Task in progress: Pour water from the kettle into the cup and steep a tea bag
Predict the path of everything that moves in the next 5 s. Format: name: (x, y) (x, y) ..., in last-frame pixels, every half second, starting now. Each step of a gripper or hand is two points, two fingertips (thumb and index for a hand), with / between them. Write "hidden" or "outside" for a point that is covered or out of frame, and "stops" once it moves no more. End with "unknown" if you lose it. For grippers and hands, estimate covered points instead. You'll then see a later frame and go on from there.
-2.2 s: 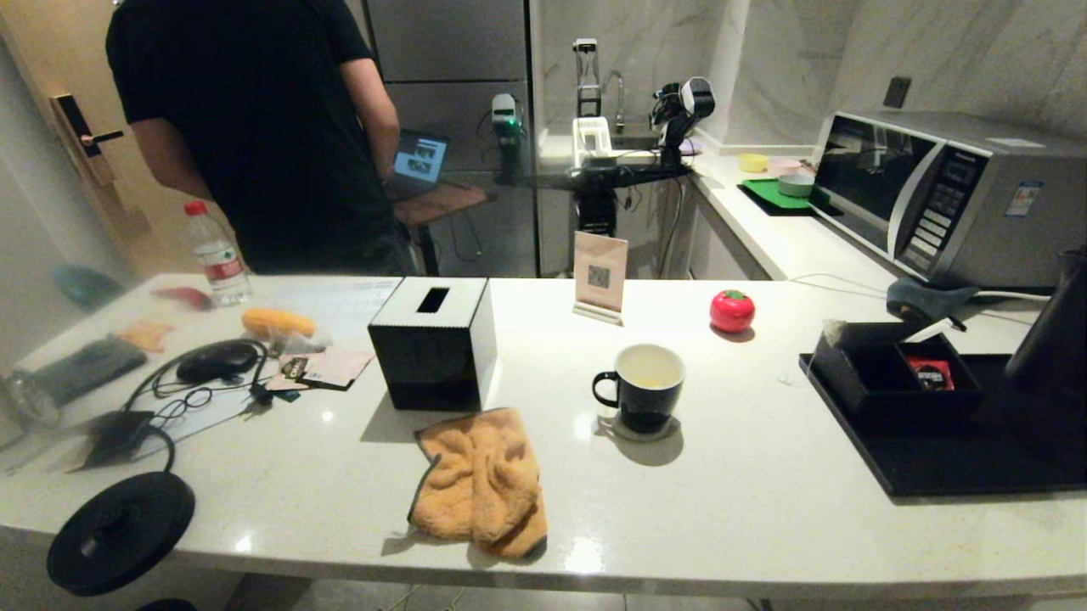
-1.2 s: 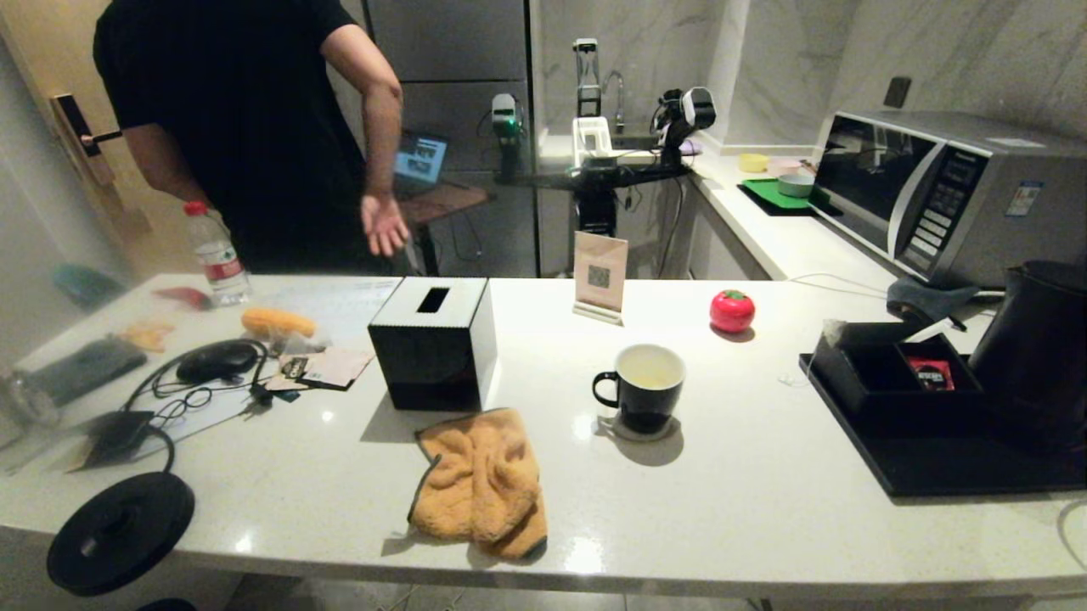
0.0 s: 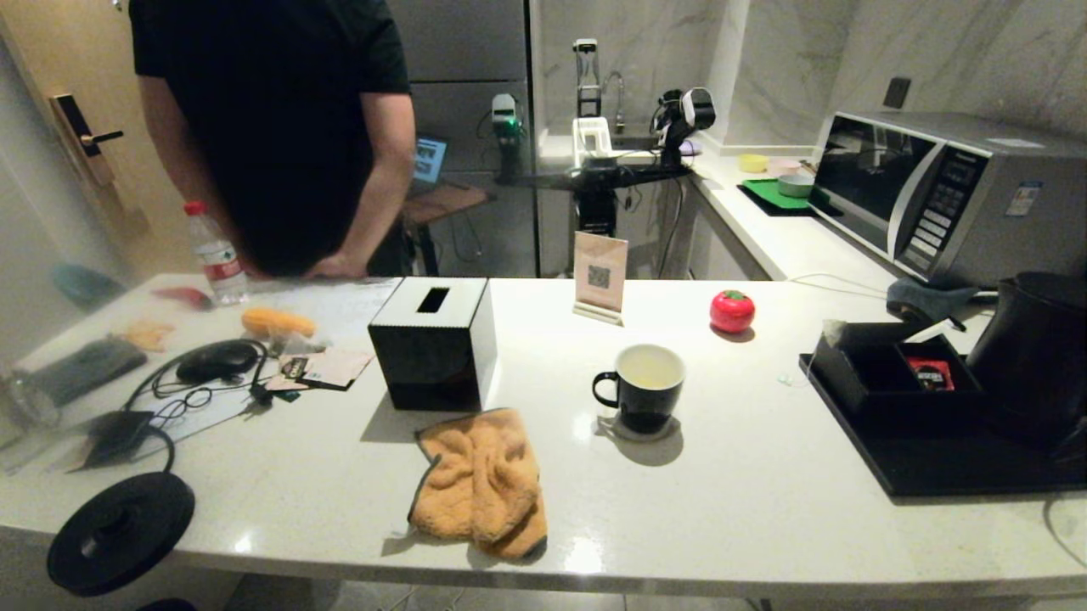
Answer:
robot's right gripper: outside outside outside outside outside outside outside outside outside outside (1012, 318)/(1014, 318)

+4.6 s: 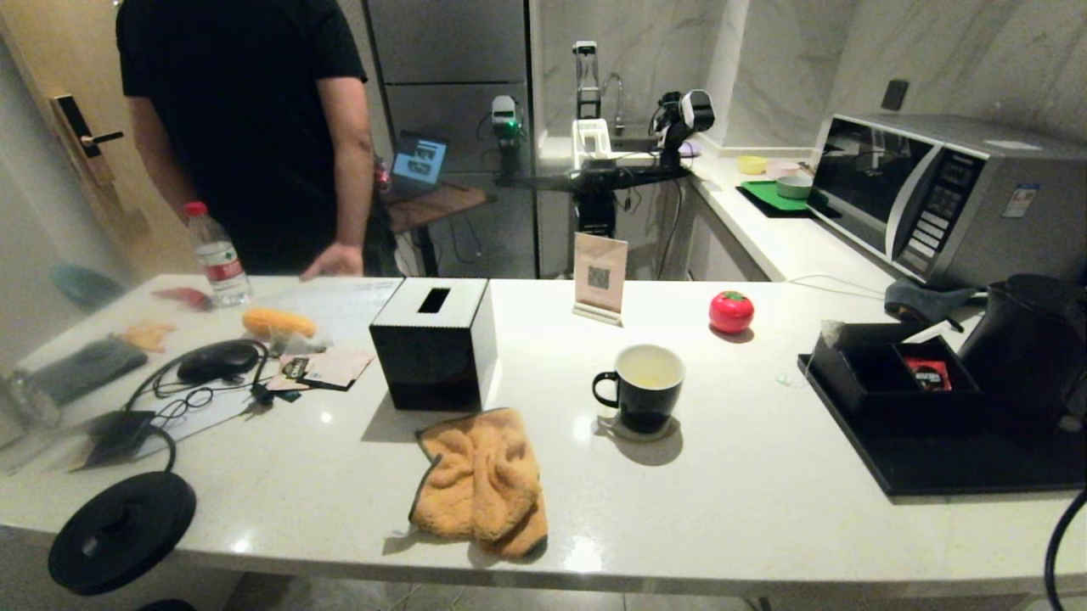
human hand on the right: (301, 277)/(318, 278) (307, 277)/(324, 278) (353, 282)/(374, 278) stops
robot's right gripper: (1085, 293)/outside (1019, 333)/(1022, 333) (1053, 394)/(1056, 393) (1073, 459)/(1076, 458) (1084, 446)/(1085, 446) outside outside outside outside outside outside

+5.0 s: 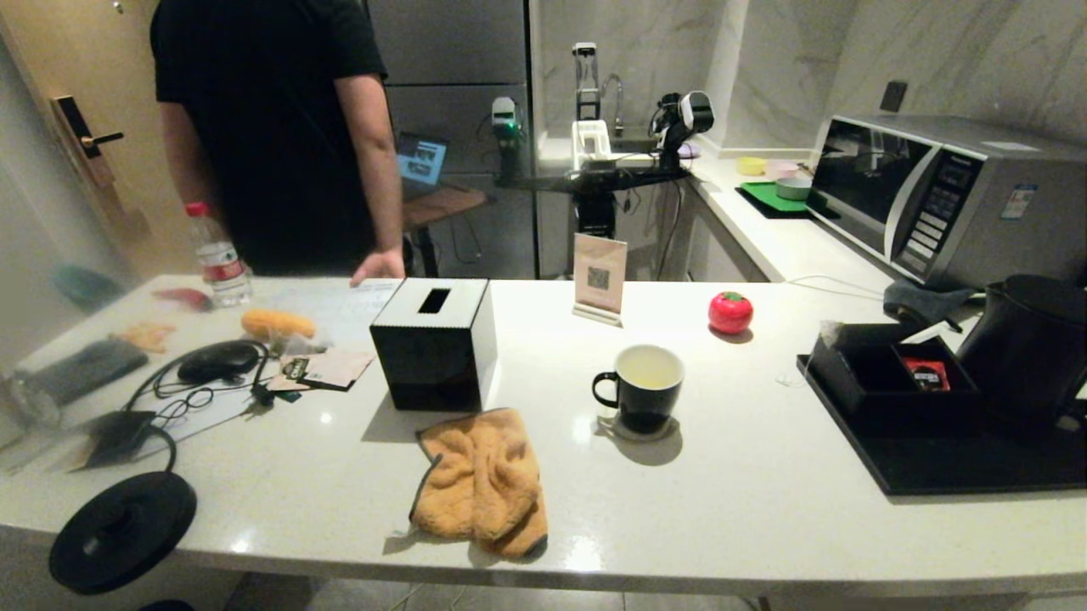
robot's right gripper: outside outside (955, 207)/(958, 207) (878, 249)/(880, 249) (863, 283)/(865, 282) (827, 282)/(862, 282) (813, 296)/(873, 294) (811, 309)/(880, 306) (805, 315)/(878, 315) (812, 317)/(867, 317) (838, 317)/(840, 317)

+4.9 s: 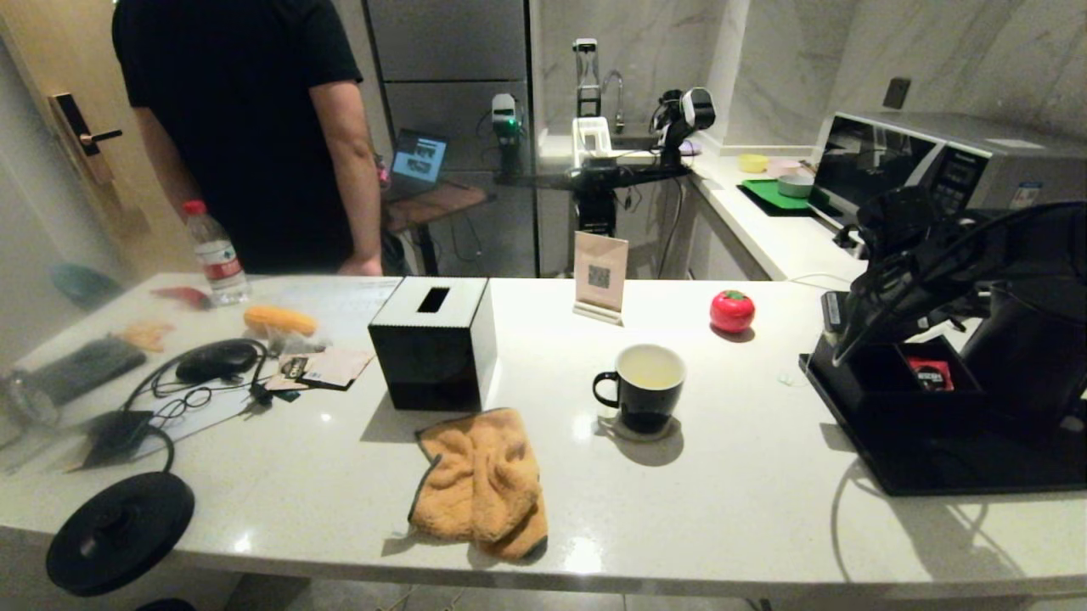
tea bag with string and tag: (834, 336) (841, 326) (849, 316) (856, 305) (859, 274) (859, 249) (851, 227) (835, 215) (814, 207) (779, 213) (743, 218)
human hand on the right: (336, 272)/(355, 278) (336, 272)/(355, 278) (335, 272)/(355, 278) (335, 272)/(355, 278) (335, 272)/(355, 278) (335, 272)/(355, 278) (336, 272)/(356, 278) (338, 272)/(357, 278) (346, 271)/(363, 279) (372, 269)/(380, 280) (397, 267)/(397, 281)
robot's right gripper: (837, 317)/(841, 317) (841, 314)/(843, 314) (848, 303)/(851, 303) (859, 285)/(861, 285) (864, 257)/(867, 257) (863, 236)/(866, 235) (876, 208)/(879, 208) (853, 193)/(857, 193) (826, 182)/(829, 182) (783, 183)/(787, 183) (754, 191)/(757, 191)

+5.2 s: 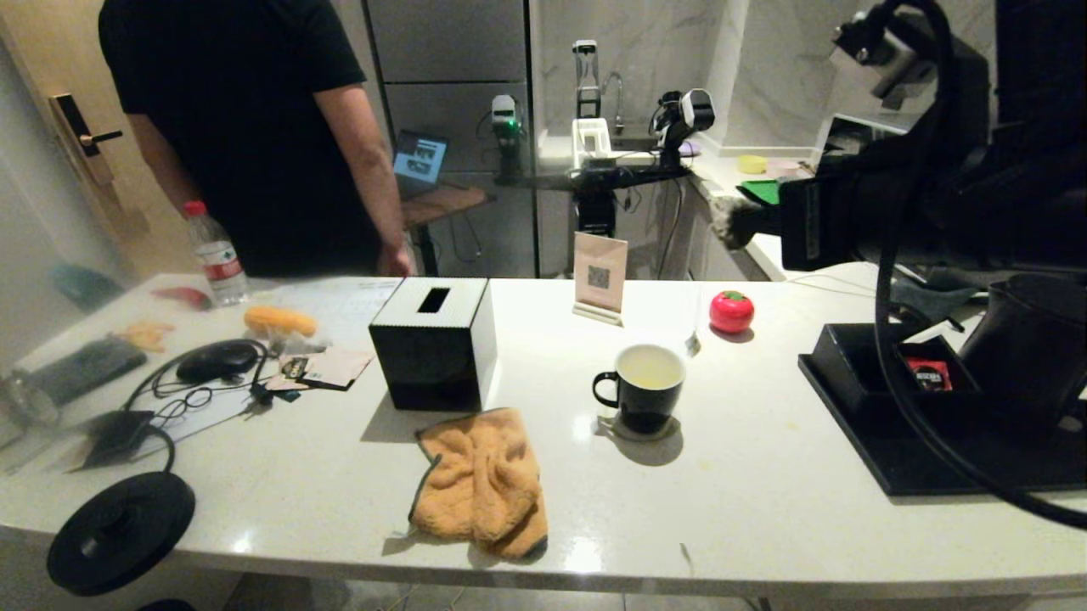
tea bag with string and tag: (729, 221) (706, 229) (683, 237) (662, 244) (652, 238) (642, 232) (634, 227) (631, 227) (627, 226) (619, 218) (606, 202)
human hand on the right: (408, 266)/(404, 282) (412, 263)/(407, 279) (416, 260)/(410, 276) (419, 256)/(413, 273) (418, 252)/(412, 268) (417, 248)/(411, 263) (416, 244)/(411, 260) outside outside outside outside
robot's left gripper: outside outside outside outside outside (46, 608)/(50, 609) (136, 451)/(138, 453) (349, 382)/(351, 383) (456, 419)/(458, 421) (466, 377)/(506, 420) (475, 364)/(535, 422)
robot's right gripper: (741, 195)/(744, 195) (726, 207)/(729, 206) (701, 211)/(704, 210) (678, 217)/(681, 216) (660, 216)/(663, 215) (655, 212)/(658, 211) (647, 203)/(651, 202) (643, 203)/(646, 203) (639, 199)/(643, 198) (638, 201)/(641, 200) (623, 179)/(626, 178)

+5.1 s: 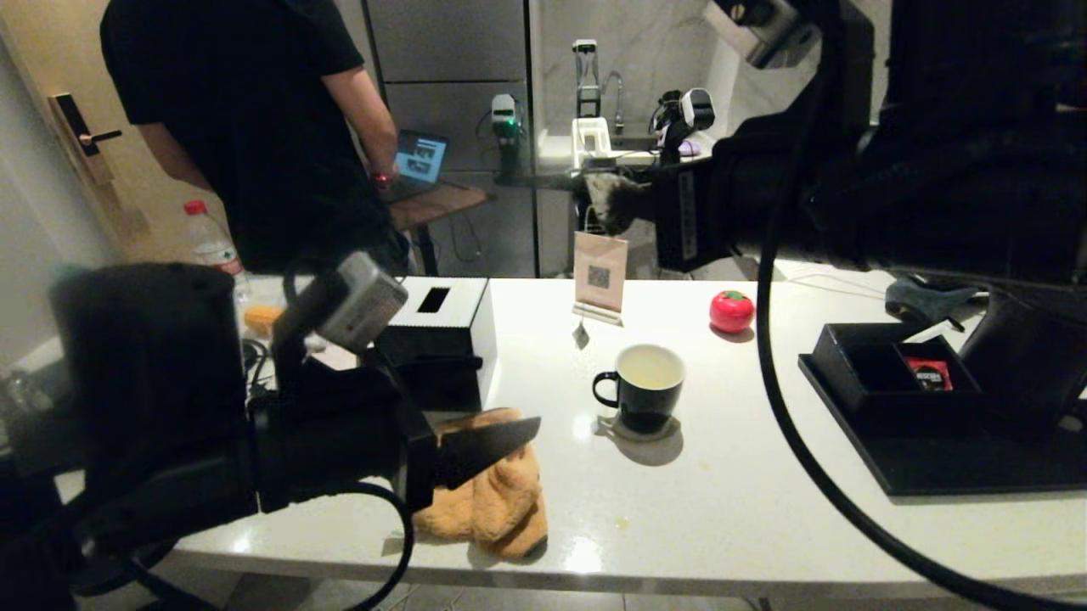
tea bag with string and tag: (605, 200) (556, 208) (513, 218) (510, 234) (509, 234) (508, 235) (517, 241) (526, 247) (534, 247) stops
human hand on the right: outside outside outside (406, 120)/(413, 110) (413, 143)/(420, 134) (425, 154)/(435, 146) (428, 150)/(438, 143) (431, 146)/(441, 139) (433, 145)/(443, 142) (435, 150)/(445, 147) (433, 158)/(446, 158)
robot's left gripper: (477, 357)/(538, 414) (485, 342)/(553, 393) (489, 330)/(560, 382) (483, 327)/(557, 376) (485, 316)/(560, 361) (489, 323)/(563, 367) (479, 312)/(550, 348) (491, 313)/(560, 345) (503, 304)/(571, 333) (507, 307)/(570, 334) (533, 312)/(545, 317)
robot's right gripper: (619, 174)/(623, 173) (569, 165)/(573, 164) (524, 185)/(529, 184) (523, 205)/(527, 204) (524, 205)/(528, 203) (521, 206)/(526, 205) (524, 211)/(528, 209) (536, 223)/(539, 223) (541, 217)/(545, 217) (542, 226)/(546, 225) (540, 229)/(543, 228)

